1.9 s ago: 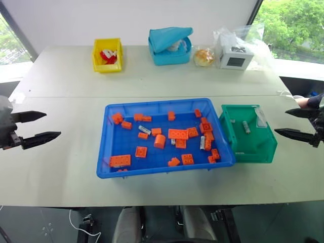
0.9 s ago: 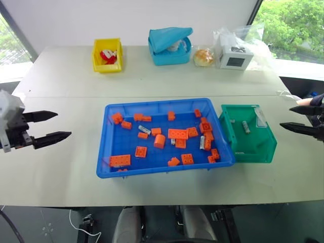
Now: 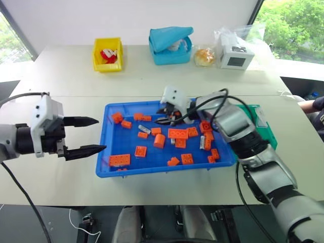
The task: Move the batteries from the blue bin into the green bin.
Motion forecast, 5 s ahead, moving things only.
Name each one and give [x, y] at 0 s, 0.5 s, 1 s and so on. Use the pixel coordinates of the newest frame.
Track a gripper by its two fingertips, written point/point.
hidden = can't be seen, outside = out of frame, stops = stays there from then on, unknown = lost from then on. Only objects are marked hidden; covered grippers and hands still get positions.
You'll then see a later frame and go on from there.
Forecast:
gray battery: [144, 130] [144, 130] [144, 130] [142, 132] [233, 99] [242, 138] [244, 148] [244, 148] hidden hidden hidden
long orange brick: [178, 134] [178, 134] [178, 134] [178, 134] [178, 134] [178, 134] [178, 134] [178, 134] [155, 124] [135, 139] [130, 143]
long orange brick: [181, 140] [181, 140] [181, 140] [181, 140] [181, 140] [181, 140] [181, 140] [181, 140] [175, 140] stops
left gripper: [99, 121]/[107, 146] [96, 124]/[104, 148] [93, 120]/[103, 144] [99, 118]/[108, 142] [131, 117]/[137, 143] [138, 117]/[143, 143] [134, 118]/[141, 144] [131, 120]/[139, 145] [131, 116]/[139, 142] [132, 115]/[140, 140] [132, 112]/[139, 136]
right gripper: [156, 112]/[154, 121] [144, 119]/[140, 127] [141, 125]/[141, 132] [143, 130]/[142, 134] [232, 96]/[229, 101] [240, 94]/[229, 109] [190, 113]/[185, 134] [177, 122]/[176, 140] [157, 117]/[155, 130] [146, 119]/[143, 133] [166, 121]/[159, 137]

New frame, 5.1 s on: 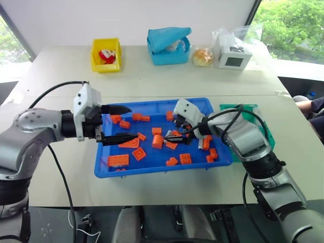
gray battery: [168, 136] [168, 136] [168, 136] [168, 136] [168, 136] [168, 134] [221, 122] [245, 130] hidden hidden hidden
long orange brick: [174, 140] [174, 139] [174, 139] [188, 137] [183, 137] stops
left gripper: [132, 111]/[138, 136] [133, 111]/[139, 136] [134, 111]/[139, 137] [142, 113]/[147, 138] [141, 113]/[145, 138] [139, 113]/[144, 138] [148, 119]/[151, 145] [154, 124]/[154, 151] [153, 126]/[154, 152] [153, 126]/[154, 152] [155, 125]/[157, 152]
right gripper: [172, 121]/[164, 138] [172, 127]/[164, 141] [170, 133]/[164, 144] [185, 128]/[177, 142] [173, 125]/[165, 141] [168, 129]/[162, 140] [221, 116]/[211, 128] [250, 111]/[234, 126] [221, 123]/[213, 142] [204, 132]/[202, 153] [201, 135]/[201, 155]

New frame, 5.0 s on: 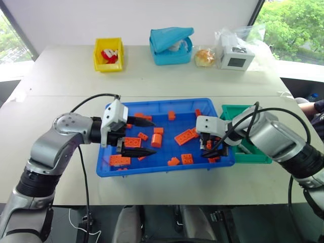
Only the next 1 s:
gray battery: [202, 143] [201, 144] [236, 111]
left gripper: [155, 125]/[157, 152] [156, 125]/[156, 151] [149, 127]/[150, 152]
right gripper: [201, 135]/[201, 155] [201, 139]/[200, 151] [240, 105]/[229, 117]

